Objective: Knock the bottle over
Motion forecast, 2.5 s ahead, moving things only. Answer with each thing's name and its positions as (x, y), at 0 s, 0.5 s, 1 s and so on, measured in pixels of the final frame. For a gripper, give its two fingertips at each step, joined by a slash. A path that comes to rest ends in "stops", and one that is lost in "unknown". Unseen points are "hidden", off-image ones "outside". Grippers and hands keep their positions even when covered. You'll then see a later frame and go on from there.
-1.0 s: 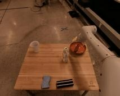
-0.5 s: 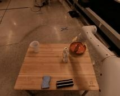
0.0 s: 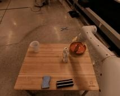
robot's right gripper: (81, 44)/(71, 42) (81, 44)/(71, 42) (81, 44)/(71, 42) (81, 46)/(71, 45) (78, 49)/(67, 48) (75, 51)/(65, 51)

